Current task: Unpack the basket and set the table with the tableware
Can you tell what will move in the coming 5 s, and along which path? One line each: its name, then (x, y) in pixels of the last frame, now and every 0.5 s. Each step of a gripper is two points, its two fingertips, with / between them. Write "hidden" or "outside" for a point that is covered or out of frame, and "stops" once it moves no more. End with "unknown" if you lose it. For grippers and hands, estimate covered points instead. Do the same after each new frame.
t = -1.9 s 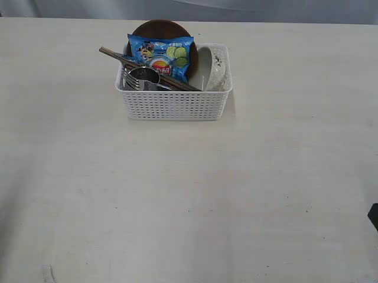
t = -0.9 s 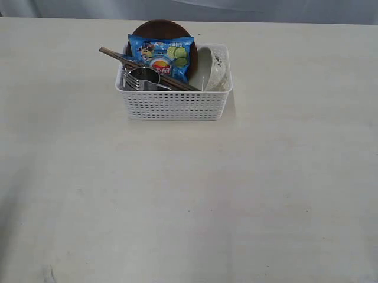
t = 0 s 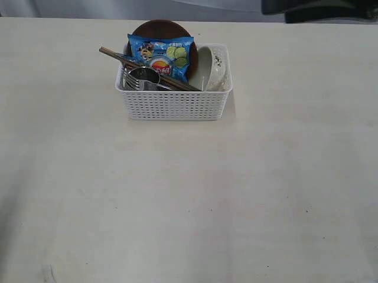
metal fork: (156, 86) (156, 86) (156, 86) (156, 86) (156, 86) (156, 86) (157, 86) (159, 81) (161, 73) (161, 64) (154, 48)
robot's right gripper: outside/(282, 11) (138, 69)/(176, 56) (95, 89)/(126, 77) (111, 91)/(138, 79) (117, 80)/(137, 72) (118, 86)/(137, 79) (123, 85)/(142, 77) (134, 75)/(137, 74) (138, 74)/(139, 73) (141, 61)/(141, 60) (137, 32)/(138, 31)

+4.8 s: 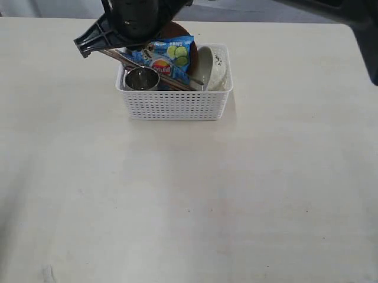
metal fork: (162, 58) (143, 34) (125, 11) (143, 70) (170, 149) hidden (177, 151) stops
robot's right gripper: (138, 45)/(139, 45) (133, 5)/(134, 5) outside (78, 57)/(79, 56) (136, 146)/(137, 145) (135, 157)/(136, 156) (122, 156)/(139, 138) (114, 56)/(137, 46) (106, 57)/(123, 47) (123, 65)/(137, 53) (127, 59)/(132, 54)

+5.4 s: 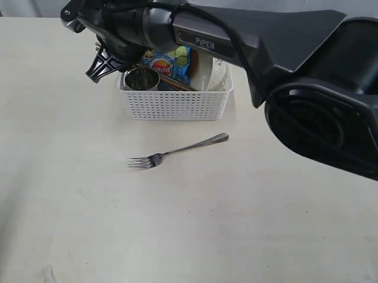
metal table knife: (152, 71) (152, 71) (155, 70) (158, 63) (160, 53) (161, 32) (154, 19) (151, 27) (152, 74) hidden hidden
robot's right gripper: (125, 61)/(139, 47) (129, 63)/(143, 50) (137, 56)/(138, 55) (141, 48)/(141, 47) (138, 23)/(139, 22) outside outside outside (128, 71)/(128, 70) (180, 143)/(180, 142) (152, 168)/(152, 167)

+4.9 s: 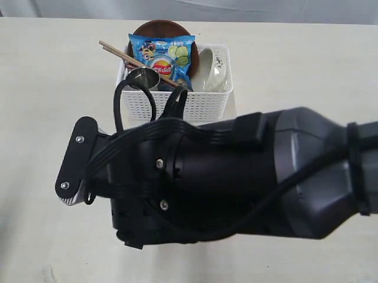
metal table knife: hidden hidden hidden (188, 196) (188, 196) (188, 196) (188, 196) (182, 199) (165, 205) (120, 196) (101, 180)
robot's right gripper: (156, 168)/(156, 167) (148, 175)/(148, 174) (151, 183)/(151, 183) (167, 189)/(173, 166) (196, 193)/(205, 174) (196, 211)/(205, 183) (189, 210)/(193, 180) (199, 215)/(201, 188) (186, 216)/(188, 209) (108, 200)/(115, 197) (96, 183)/(103, 184)

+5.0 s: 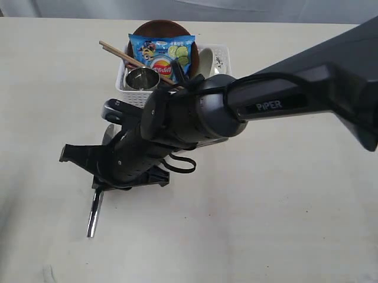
metal fork: (177, 151) (177, 151) (177, 151) (177, 151) (177, 151) (177, 151) (178, 154) (182, 165) (185, 175) (146, 194) (113, 188)
metal table knife: (101, 180) (95, 183) (98, 186) stops
robot's right gripper: (96, 183)/(103, 184) (90, 184)/(97, 186) (79, 181)/(105, 189) (83, 168)/(112, 168) (163, 163)/(174, 146) (172, 171)/(171, 147) (174, 162)/(169, 140) (175, 158)/(173, 152) (183, 165)/(183, 163) (141, 192)/(144, 191) (110, 174)/(113, 174)

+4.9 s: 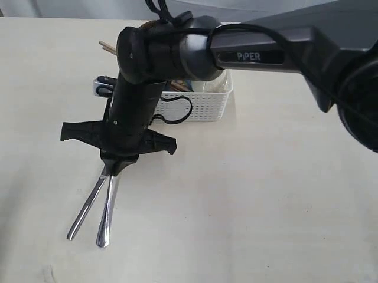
metal fork: (111, 187) (123, 192) (126, 196) (123, 198) stops
robot's right gripper: (108, 171)/(111, 171) (128, 181)/(131, 181) (128, 181)/(130, 181) (121, 184)/(127, 184) (106, 170)/(131, 171) (69, 200)/(99, 195) (72, 202)/(100, 198) (81, 212)/(96, 209) (90, 216)/(90, 216) (118, 182)/(118, 182) (112, 185)/(138, 178)

